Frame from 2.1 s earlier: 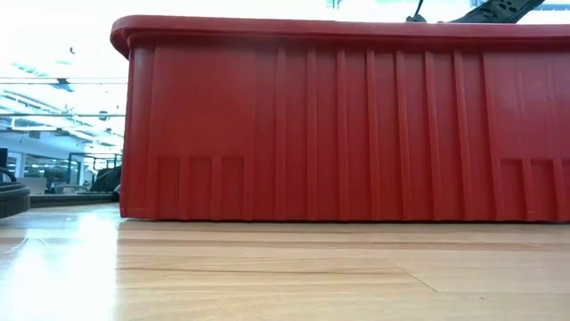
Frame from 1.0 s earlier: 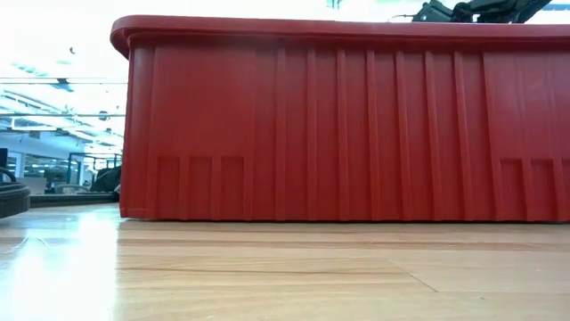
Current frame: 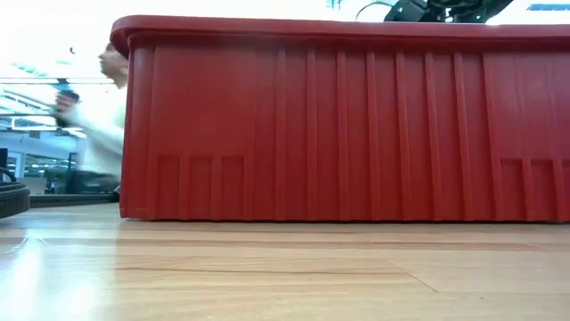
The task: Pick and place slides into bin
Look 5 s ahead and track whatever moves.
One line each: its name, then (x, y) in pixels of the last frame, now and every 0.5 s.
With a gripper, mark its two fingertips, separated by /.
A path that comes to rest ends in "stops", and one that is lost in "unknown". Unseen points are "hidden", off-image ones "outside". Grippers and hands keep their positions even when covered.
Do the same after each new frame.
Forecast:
black slide sandal: (9, 200) (9, 200) (9, 200) (9, 200) (9, 200) (9, 200) (9, 200) (9, 198) (16, 176) (31, 24) hidden
robot's right gripper: (358, 95)/(358, 96) (346, 38)/(346, 38) outside outside outside outside outside stops

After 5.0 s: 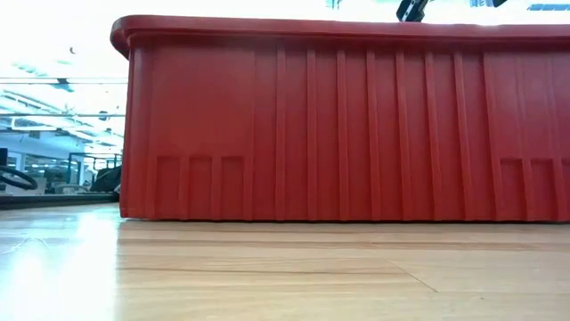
robot's left gripper: outside outside (289, 42)/(289, 42) (309, 73)/(309, 73) (313, 126)/(313, 126) (324, 151)/(324, 150) (324, 138)/(321, 136) (319, 127)/(313, 124) (296, 71)/(291, 69) outside outside
robot's right gripper: outside outside outside outside outside outside (373, 1)/(373, 1) (373, 1)/(373, 1) (373, 1)/(373, 1) outside outside

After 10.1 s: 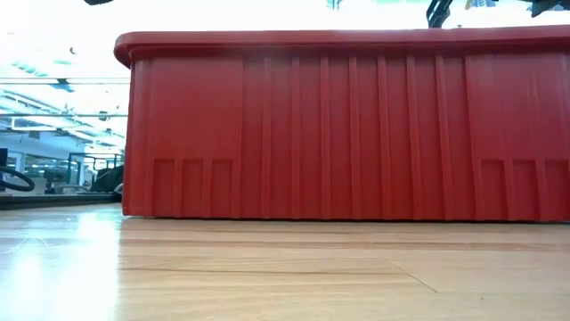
black slide sandal: (98, 1) (152, 9) (227, 29) hidden hidden hidden hidden hidden hidden hidden hidden
robot's left gripper: outside outside outside (234, 45)/(234, 45) (235, 67)/(235, 67) (233, 67)/(232, 67) (235, 68)/(235, 67) (234, 120)/(234, 120) (254, 147)/(254, 147) (253, 136)/(253, 136) (255, 128)/(254, 127)
robot's right gripper: outside outside outside outside outside outside outside outside outside outside/(396, 2) outside

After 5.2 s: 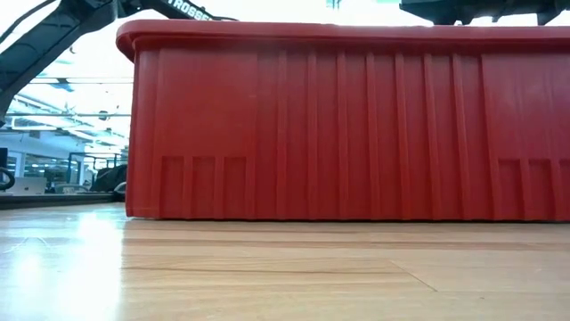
robot's left gripper: (256, 137)/(255, 136) (258, 147)/(254, 131) (270, 94)/(262, 75) outside outside outside outside outside outside outside outside

